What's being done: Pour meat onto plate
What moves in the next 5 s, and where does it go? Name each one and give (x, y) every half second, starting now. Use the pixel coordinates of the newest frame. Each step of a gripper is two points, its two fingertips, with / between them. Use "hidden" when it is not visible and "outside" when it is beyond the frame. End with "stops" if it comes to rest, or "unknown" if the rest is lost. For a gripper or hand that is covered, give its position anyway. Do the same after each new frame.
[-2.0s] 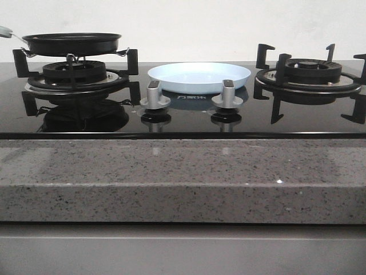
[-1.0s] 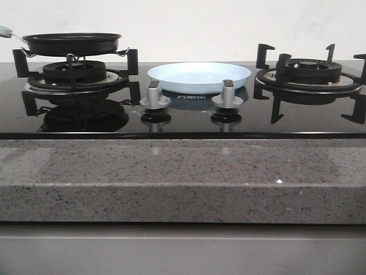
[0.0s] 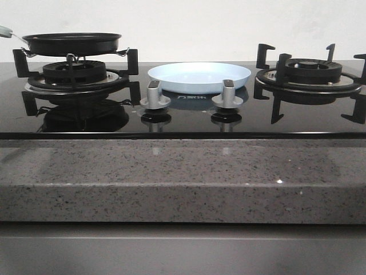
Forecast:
light blue plate: (200, 77) (200, 77) (200, 77) (200, 77) (200, 77) (200, 77) (199, 77) (197, 78) (195, 74) (199, 47) (196, 59)
right gripper: outside outside outside outside outside (243, 50)/(270, 51) (236, 71)/(255, 71) (237, 78)/(247, 79) (236, 70)/(243, 68) (245, 38)/(253, 36) (250, 49)/(259, 47)

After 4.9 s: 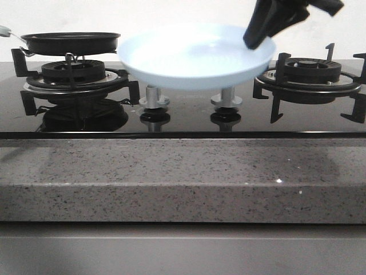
light blue plate: (196, 57) (194, 67) (193, 77) (191, 82) stops
black frying pan: (71, 44) (71, 44) (71, 44) (71, 44) (71, 44) (71, 44) (71, 44) (73, 42) (78, 22) (119, 9) (151, 11)
brown meat slices: hidden hidden hidden hidden hidden hidden hidden (70, 41) (80, 22) (129, 11) (163, 32)
left gripper: outside outside outside outside (9, 13)/(0, 42) (14, 14)/(0, 43) (14, 20)/(1, 43) (13, 21)/(5, 36) outside outside outside
right gripper: (250, 47)/(259, 45) (248, 56)/(258, 54) (246, 65)/(256, 63) (245, 71)/(255, 68) stops

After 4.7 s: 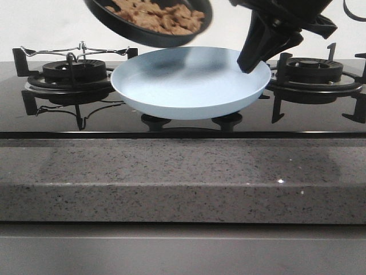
black frying pan: (146, 13) (154, 11) (162, 8) (162, 6) (129, 4) (97, 2) (80, 16) (79, 35) (79, 43) stops
brown meat slices: (156, 17) (168, 42) (179, 68) (188, 88) stops
left gripper: outside outside outside outside outside outside outside (22, 7)/(14, 22) (24, 17)/(15, 40) outside outside

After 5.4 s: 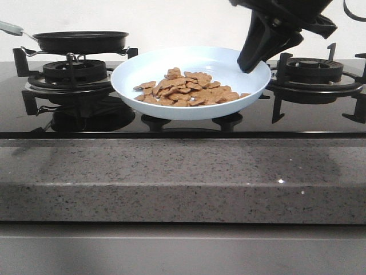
light blue plate: (191, 83) (191, 83) (192, 65) (194, 43) (191, 62) (194, 79) (192, 84) stops
brown meat slices: (189, 91) (189, 91) (188, 70) (187, 45) (185, 66) (188, 82) (188, 85) stops
right gripper: (245, 71)/(255, 68) (245, 71)/(255, 68) (242, 57)/(252, 55) (239, 40)/(247, 38) (232, 58)/(240, 56) (234, 58)/(243, 58) (234, 38)/(248, 42) outside outside outside outside

